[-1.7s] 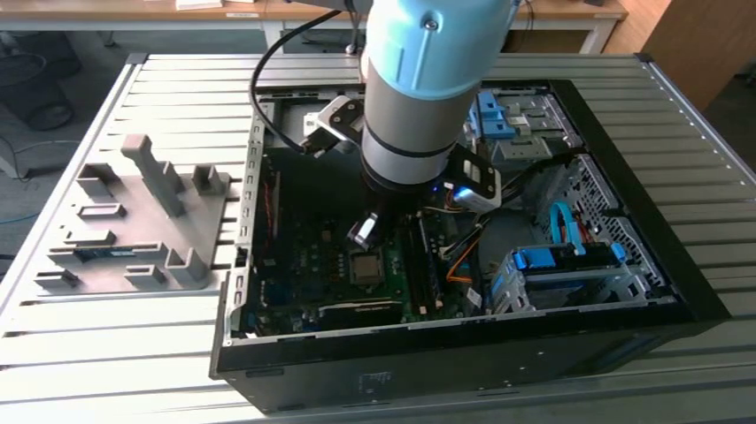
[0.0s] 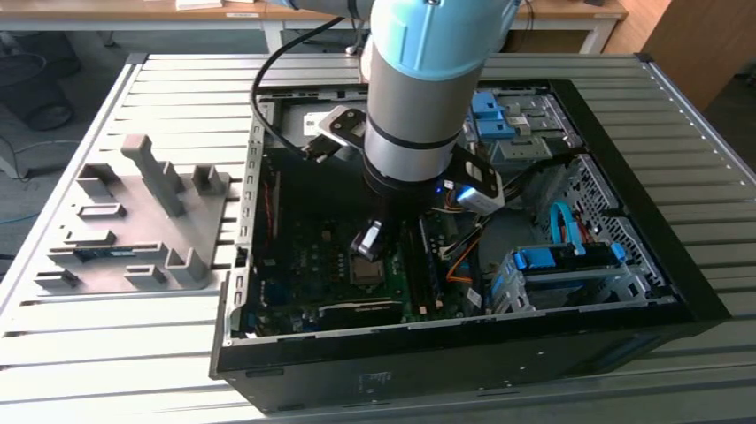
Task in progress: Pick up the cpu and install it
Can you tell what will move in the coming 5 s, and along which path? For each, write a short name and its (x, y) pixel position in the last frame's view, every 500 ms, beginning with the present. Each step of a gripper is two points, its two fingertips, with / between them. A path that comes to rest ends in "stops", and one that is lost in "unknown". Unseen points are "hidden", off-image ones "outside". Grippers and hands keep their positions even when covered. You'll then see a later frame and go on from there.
gripper: (391, 253)/(390, 253) (391, 252)/(391, 252) (393, 249)/(393, 249) (393, 249)/(393, 249) (393, 249)/(393, 249) (394, 249)/(394, 249) (399, 248)/(399, 249) (401, 241)/(401, 241) (399, 227)/(399, 227) (398, 217)/(398, 217) (399, 213)/(398, 213)

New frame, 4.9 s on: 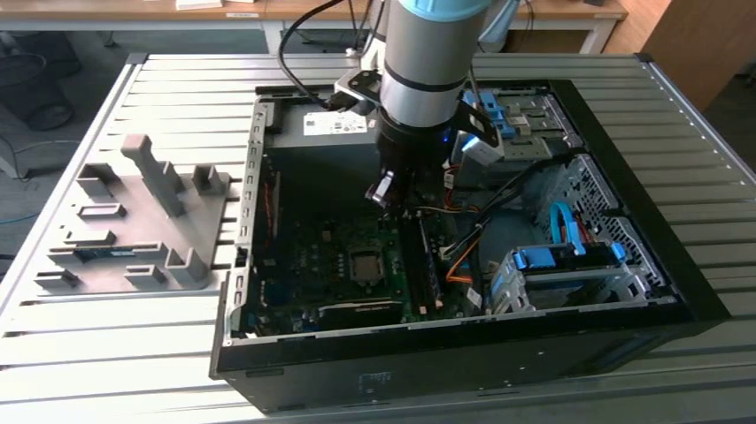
gripper: (398, 213)/(398, 213) (399, 211)/(399, 211) (399, 209)/(399, 209) (397, 207)/(397, 207) (393, 209)/(393, 209) (393, 213)/(393, 213) (394, 219)/(394, 219) (394, 226)/(394, 226) (394, 230)/(394, 230) (393, 234)/(393, 234) (393, 237)/(393, 237)

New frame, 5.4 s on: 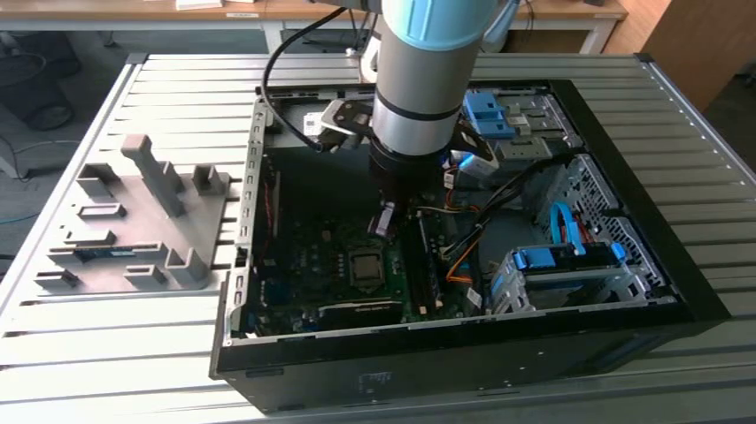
gripper: (393, 238)/(393, 238) (392, 241)/(392, 241) (392, 246)/(392, 246) (393, 251)/(393, 252) (392, 258)/(392, 258) (392, 262)/(392, 263) (393, 267)/(393, 267) (393, 271)/(393, 271) (393, 276)/(393, 276) (394, 281)/(394, 281) (395, 283)/(395, 283)

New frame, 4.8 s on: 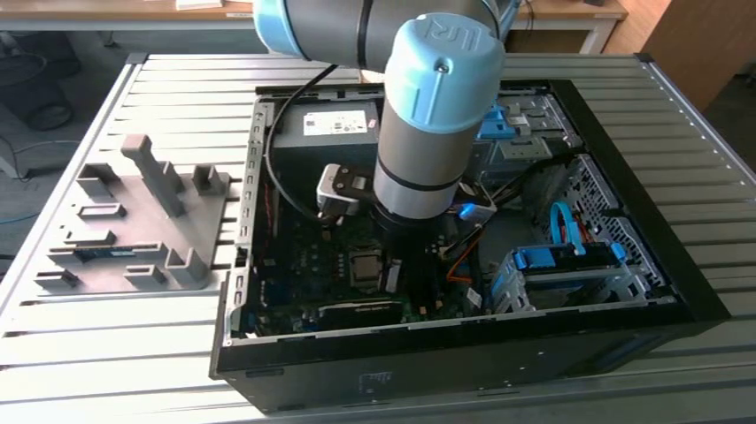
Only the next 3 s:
gripper: (394, 282)/(394, 282) (398, 283)/(398, 283) (399, 284)/(399, 284) (399, 283)/(399, 283) (400, 278)/(400, 278) (401, 270)/(401, 270) (400, 263)/(400, 263)

